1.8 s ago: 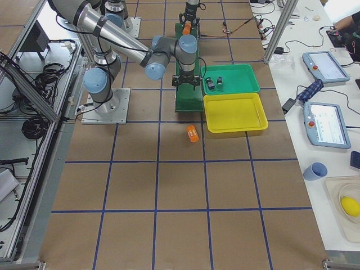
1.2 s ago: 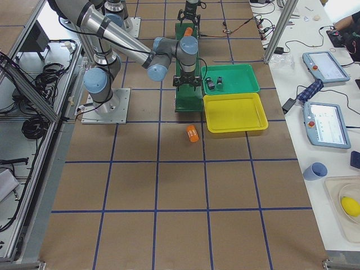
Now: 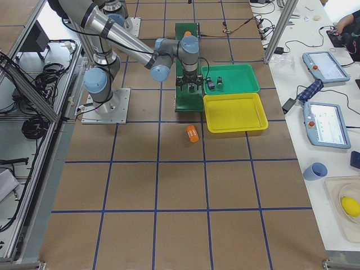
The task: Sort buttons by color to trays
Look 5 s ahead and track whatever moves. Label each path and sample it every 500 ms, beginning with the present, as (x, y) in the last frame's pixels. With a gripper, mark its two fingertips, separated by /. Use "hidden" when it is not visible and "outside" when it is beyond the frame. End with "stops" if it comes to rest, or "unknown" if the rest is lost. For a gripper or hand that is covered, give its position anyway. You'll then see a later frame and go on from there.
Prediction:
orange cylinder: (187, 38) (187, 39) (187, 41) (187, 43) (187, 45) (187, 47) hidden hidden hidden hidden hidden
yellow-capped push button: (192, 87) (192, 88) (200, 90) (213, 92) (222, 99) (224, 109) stops
yellow-capped push button: hidden hidden hidden hidden hidden hidden hidden (190, 75) (190, 77) (190, 79) (196, 82)
robot's left gripper: (183, 1)/(189, 6) outside outside outside outside outside outside outside outside stops
robot's right gripper: (182, 90)/(197, 89) (184, 90)/(198, 90) (188, 92)/(196, 91) (203, 91)/(209, 90) (220, 101)/(226, 101) (210, 96)/(224, 96) (188, 86)/(203, 86) (182, 80)/(198, 81) (181, 76)/(196, 76) (181, 77)/(195, 77) (187, 81)/(194, 80)

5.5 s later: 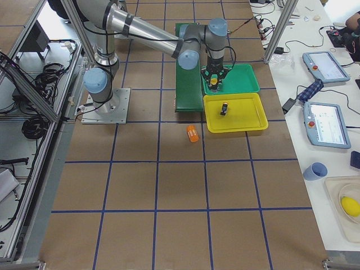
orange cylinder: hidden hidden (187, 65) (188, 66) (188, 68) (188, 71) (188, 73) (188, 75) (188, 78) (188, 80) (188, 83)
yellow-capped push button: (214, 84) (215, 91) (216, 98) (217, 101) stops
robot's right gripper: (208, 83)/(215, 83) (222, 89)/(230, 89) (218, 86)/(232, 86) (205, 71)/(222, 73) (194, 58)/(211, 63) (193, 50)/(208, 57) (194, 48)/(207, 56) (197, 43)/(205, 53) (201, 40)/(206, 51) (201, 40)/(205, 51) (203, 37)/(205, 49)

